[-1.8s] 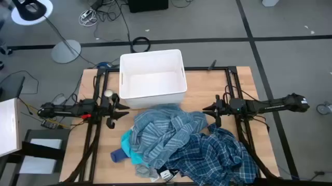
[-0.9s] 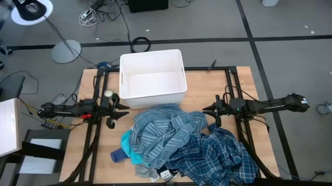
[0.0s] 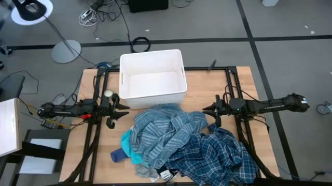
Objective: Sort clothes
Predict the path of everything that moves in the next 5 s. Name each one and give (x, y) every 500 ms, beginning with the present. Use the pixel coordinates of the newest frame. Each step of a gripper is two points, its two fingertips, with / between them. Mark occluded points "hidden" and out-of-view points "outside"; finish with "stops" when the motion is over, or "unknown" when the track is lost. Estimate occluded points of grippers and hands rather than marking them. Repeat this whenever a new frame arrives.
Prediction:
robot's right gripper: (202, 112)/(202, 109) (202, 112)/(202, 109) (202, 112)/(202, 109) (202, 112)/(202, 109) (202, 109)/(202, 108) (202, 106)/(202, 104) (214, 97)/(215, 96) (225, 102)/(225, 102) (221, 112)/(222, 110) (216, 130)/(220, 122) (212, 148)/(218, 140)

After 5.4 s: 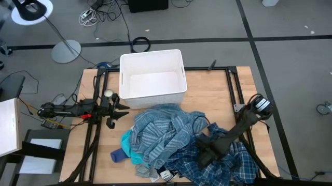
dark blue plaid shirt: (213, 158) (200, 131) (187, 105) (174, 79) (153, 62) (154, 76) (161, 92) (162, 96) (162, 94) stops
robot's right gripper: (203, 153)/(207, 148) (202, 137)/(202, 137) (198, 94)/(198, 94) (177, 45)/(177, 44) (157, 9)/(157, 8) (147, 26)/(147, 25) (158, 69)/(159, 68) (153, 91)/(156, 86) (156, 76)/(161, 69) (180, 63)/(185, 55) (196, 88)/(201, 82)

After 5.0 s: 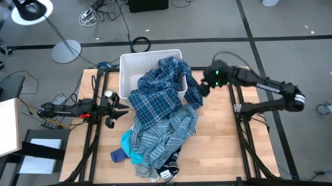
dark blue plaid shirt: (162, 93) (161, 92) (160, 91) (158, 93) (157, 95) (156, 96) (155, 95) (155, 94) (156, 94) stops
robot's right gripper: (196, 88)/(201, 82) (191, 96)/(195, 92) (193, 78)/(193, 78) (178, 54)/(178, 54) (151, 72)/(151, 72) (150, 88)/(153, 85) (155, 91)/(159, 87) (155, 72)/(159, 67) (178, 82)/(182, 75) (165, 110)/(170, 104) (147, 116)/(151, 111)

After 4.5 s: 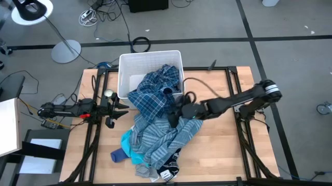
dark blue plaid shirt: (156, 94) (157, 91) (158, 88) (157, 83) (158, 90) stops
robot's left gripper: (129, 107)/(128, 112) (129, 107)/(128, 112) (129, 107)/(128, 112) (129, 107)/(128, 112) (129, 107)/(128, 111) (128, 103)/(127, 107) (122, 99)/(121, 103) (109, 88)/(108, 92) (129, 95)/(129, 97) (140, 114)/(140, 116) (137, 126)/(138, 128)
robot's right gripper: (164, 111)/(168, 105) (146, 116)/(150, 110) (140, 84)/(140, 84) (159, 61)/(160, 61) (164, 82)/(165, 79) (169, 76)/(171, 71) (163, 72)/(166, 68) (162, 77)/(166, 74) (186, 90)/(190, 85) (187, 117)/(190, 111) (170, 111)/(174, 106)

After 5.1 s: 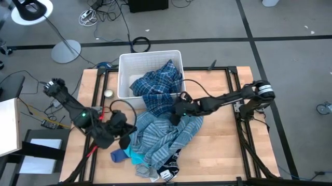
dark blue plaid shirt: (158, 88) (150, 86) (150, 85) (150, 85) (150, 85) (154, 85) (162, 86) (164, 88) (164, 88) (168, 87) (174, 85)
white plastic basket: (151, 80) (142, 78) (142, 78) (142, 78) (142, 78) (147, 77) (156, 78) (158, 80) (158, 80) (162, 79) (168, 77)
robot's left gripper: (136, 128)/(137, 130) (127, 126)/(128, 128) (126, 124)/(127, 125) (125, 122)/(126, 123) (124, 120)/(125, 122) (124, 119)/(125, 120) (124, 119)/(125, 120) (118, 109)/(119, 110) (122, 105)/(123, 106) (131, 97)/(132, 98) (140, 90)/(141, 91)
robot's right gripper: (169, 110)/(173, 105) (156, 98)/(156, 98) (160, 91)/(160, 91) (169, 72)/(170, 72) (173, 76)/(173, 76) (178, 77)/(178, 77) (193, 76)/(193, 76) (199, 71)/(199, 71) (208, 77)/(208, 77) (206, 87)/(206, 87) (197, 90)/(197, 90)

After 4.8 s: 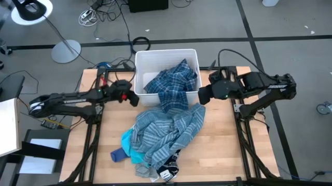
dark blue plaid shirt: (173, 86) (174, 85) (176, 84) (175, 83) (173, 81) (173, 80) stops
robot's left gripper: (138, 92)/(139, 93) (135, 89)/(136, 90) (128, 91)/(129, 92) (130, 107)/(130, 108) (130, 107)/(130, 108) (131, 108)/(131, 109) (131, 108)/(131, 109) (131, 110)/(131, 111) (132, 111)/(132, 112) (131, 115)/(131, 116) (126, 118)/(126, 119)
robot's right gripper: (200, 89)/(200, 89) (206, 93)/(206, 93) (201, 118)/(203, 117) (187, 110)/(191, 108) (176, 99)/(176, 99) (177, 67)/(177, 67) (172, 77)/(174, 75) (185, 73)/(189, 69) (188, 95)/(190, 89) (175, 125)/(176, 118) (163, 133)/(164, 128)

